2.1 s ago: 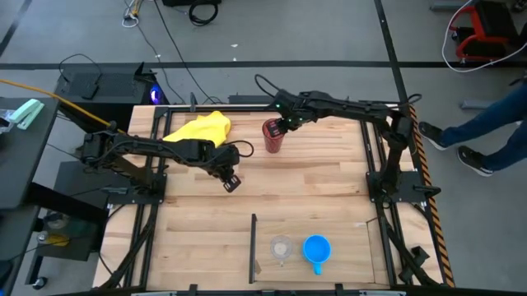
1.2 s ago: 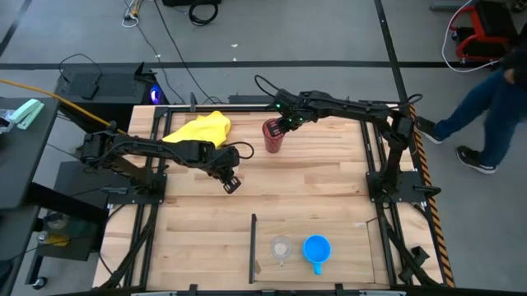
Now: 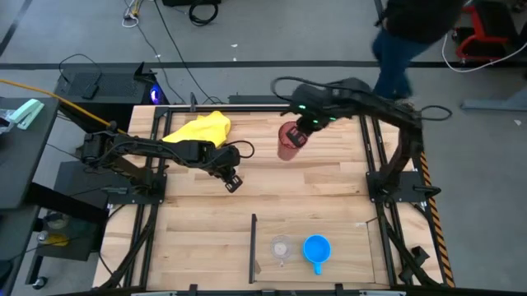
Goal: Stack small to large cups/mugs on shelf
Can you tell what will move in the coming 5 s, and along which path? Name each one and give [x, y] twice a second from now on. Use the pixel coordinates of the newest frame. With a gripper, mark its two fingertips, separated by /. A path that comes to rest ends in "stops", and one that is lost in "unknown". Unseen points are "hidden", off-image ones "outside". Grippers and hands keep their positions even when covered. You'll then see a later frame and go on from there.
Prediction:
red translucent tumbler: [291, 141] [319, 169] [347, 220] [362, 249] [362, 245] [358, 240] [358, 242] [359, 244] stops
robot's right gripper: [299, 128]/[299, 128] [332, 146]/[333, 146] [347, 199]/[347, 199] [375, 237]/[376, 236] [370, 232]/[370, 232] [367, 231]/[367, 231] [366, 233]/[367, 232] [369, 235]/[370, 234] stops

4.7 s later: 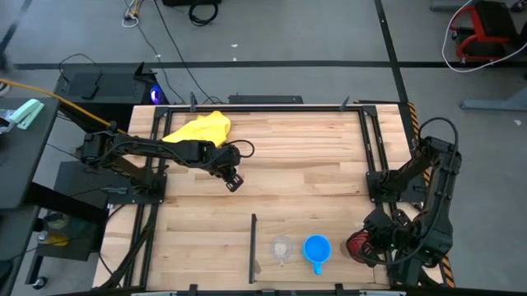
red translucent tumbler: [358, 247] [358, 247] [359, 246] [359, 246] [360, 246] [360, 246] [356, 244] [354, 241] [353, 239] stops
robot's right gripper: [367, 238]/[370, 235] [367, 238]/[371, 235] [365, 238]/[371, 234] [368, 240]/[375, 235] [368, 239]/[374, 235] [368, 239]/[374, 235] [359, 232]/[365, 229] [358, 231]/[364, 228] [355, 227]/[361, 224] stops

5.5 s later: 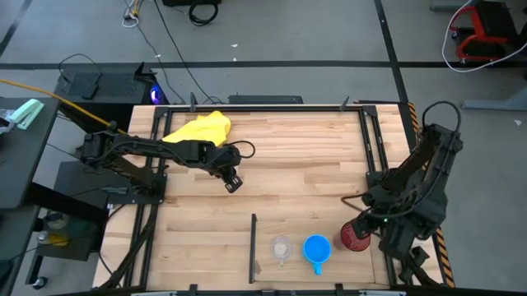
robot's left gripper: [235, 173]/[235, 174] [235, 173]/[235, 174] [241, 171]/[242, 172] [243, 171]/[243, 172] [242, 171]/[243, 172] [261, 191]/[261, 191] [286, 222]/[286, 223] [315, 243]/[314, 244] [327, 241]/[327, 241] [328, 233]/[328, 234] [300, 202]/[300, 203]
robot's right gripper: [359, 222]/[367, 218] [360, 204]/[365, 201] [361, 201]/[365, 199] [357, 216]/[359, 214] [357, 229]/[358, 227] [357, 210]/[359, 208] [365, 218]/[367, 216] [370, 222]/[371, 221] [363, 210]/[363, 210] [358, 223]/[358, 223] [345, 229]/[345, 229]

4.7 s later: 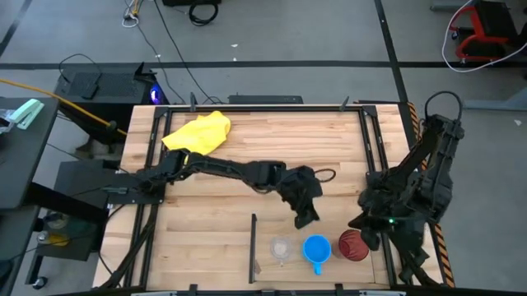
red translucent tumbler: [352, 245] [352, 245] [354, 247] [361, 251] stops
robot's left gripper: [319, 220]/[319, 220] [289, 192]/[290, 193] [285, 182]/[286, 183] [285, 182]/[285, 183] [285, 171]/[285, 172] [260, 149]/[260, 150] [229, 161]/[229, 163] [242, 183]/[241, 185] [232, 177]/[231, 179] [232, 171]/[230, 173] [231, 162]/[230, 164]
robot's right gripper: [350, 225]/[350, 225] [339, 235]/[339, 235] [332, 243]/[332, 243] [337, 238]/[337, 238] [331, 201]/[331, 201] [347, 194]/[347, 194] [361, 207]/[360, 206] [383, 223]/[383, 222] [401, 241]/[399, 240] [382, 166]/[381, 165] [434, 109]/[433, 108]

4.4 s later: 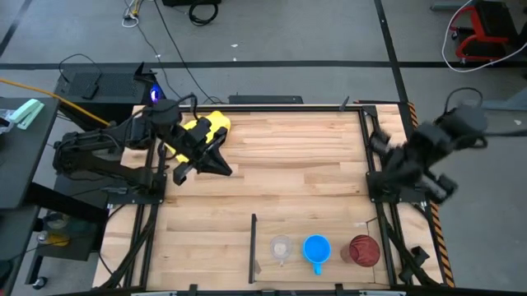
robot's left gripper: [232, 173]/[231, 175] [231, 166]/[230, 168] [230, 151]/[229, 152] [241, 148]/[239, 150] [198, 129]/[197, 131] [184, 142]/[183, 143] [170, 147]/[169, 149] [159, 149]/[158, 151] [177, 154]/[176, 156] [186, 159]/[185, 161] [188, 161]/[187, 163]
robot's right gripper: [381, 187]/[380, 186] [429, 116]/[429, 115] [401, 137]/[401, 136] [411, 129]/[410, 129] [404, 136]/[403, 136] [407, 140]/[406, 139] [416, 134]/[415, 133] [419, 128]/[418, 127] [390, 149]/[389, 148] [376, 160]/[376, 160] [372, 165]/[371, 164]

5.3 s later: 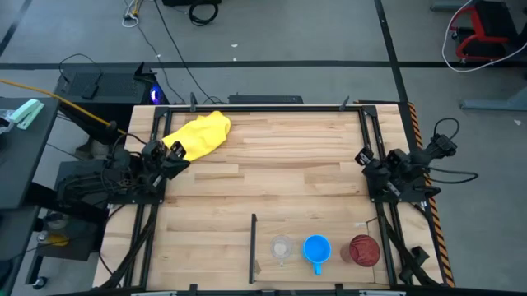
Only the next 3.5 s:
robot's left gripper: [191, 163]/[190, 164] [206, 169]/[206, 170] stops
robot's right gripper: [364, 170]/[363, 169] [338, 189]/[337, 188] stops

